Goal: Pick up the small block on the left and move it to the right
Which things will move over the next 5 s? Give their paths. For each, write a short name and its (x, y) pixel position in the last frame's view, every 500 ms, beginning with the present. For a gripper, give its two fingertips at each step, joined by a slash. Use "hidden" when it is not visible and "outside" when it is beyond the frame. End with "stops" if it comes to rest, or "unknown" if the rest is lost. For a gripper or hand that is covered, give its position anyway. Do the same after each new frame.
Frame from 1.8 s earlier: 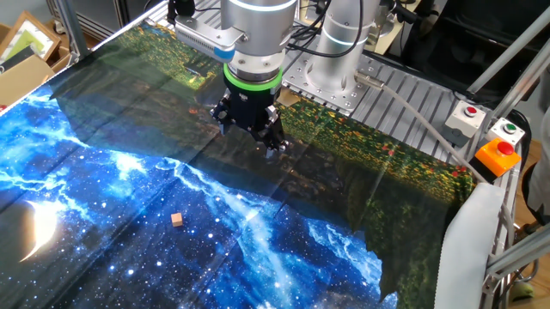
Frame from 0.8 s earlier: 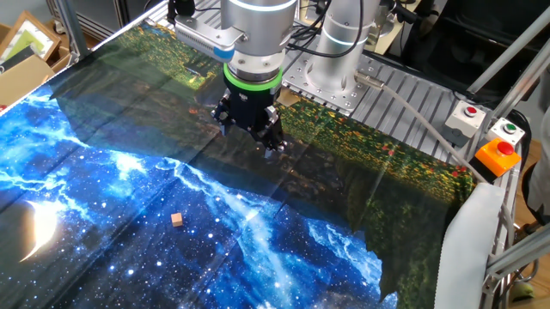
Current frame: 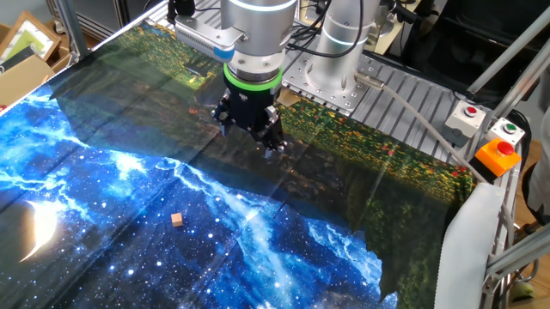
black two-finger gripper: (224, 135)/(267, 157) (238, 139)/(262, 152) (252, 144)/(257, 148) (248, 147)/(253, 151) (243, 151)/(248, 155) (225, 159)/(230, 163) (195, 171)/(202, 177) (177, 179)/(184, 185) (174, 179)/(180, 186) stops

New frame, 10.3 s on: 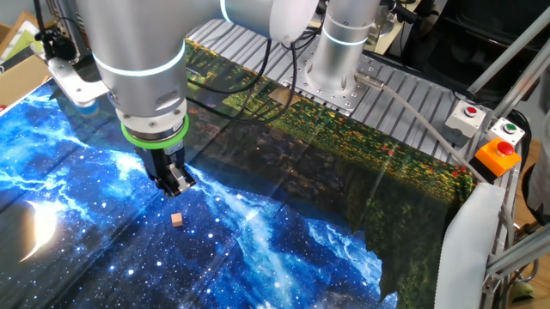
black two-finger gripper: (168, 187)/(175, 197) (167, 197)/(173, 208) (171, 205)/(177, 217) (170, 209)/(176, 222) (171, 210)/(177, 223) (172, 212)/(177, 225) (173, 214)/(177, 227) (172, 215)/(176, 227) (172, 215)/(176, 227) (172, 217)/(176, 229) (176, 221)/(179, 231)

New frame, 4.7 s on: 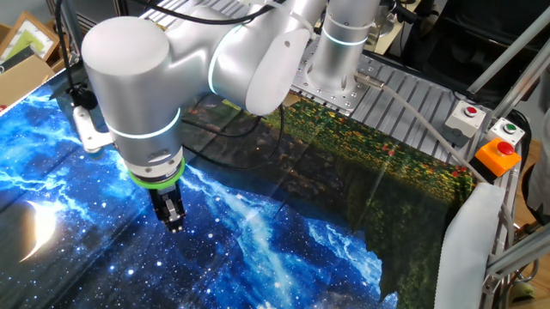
small wooden block: (175, 224) (180, 225) (179, 223) (179, 221) (178, 220) (178, 218) (179, 215) (179, 209) (179, 201) (181, 195) (181, 195)
black two-finger gripper: (174, 221)/(176, 231) (178, 221)/(181, 232) (177, 220)/(181, 230) (177, 218)/(180, 228) (177, 217)/(180, 227) (177, 215)/(180, 225) (178, 212)/(181, 222) (178, 206)/(181, 216) (177, 197)/(181, 207) (179, 191)/(183, 201) (179, 191)/(183, 201)

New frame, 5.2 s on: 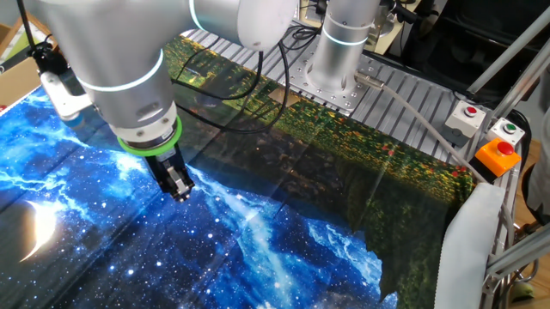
small wooden block: (181, 195) (181, 195) (185, 197) (198, 205) (201, 207) (201, 207) (199, 209) (190, 217) stops
black two-finger gripper: (179, 191)/(183, 201) (179, 191)/(183, 201) (180, 193)/(189, 202) (193, 202)/(204, 210) (196, 204)/(207, 212) (196, 204)/(207, 212) (202, 206)/(213, 213) (232, 214)/(240, 221) (242, 224)/(251, 226) stops

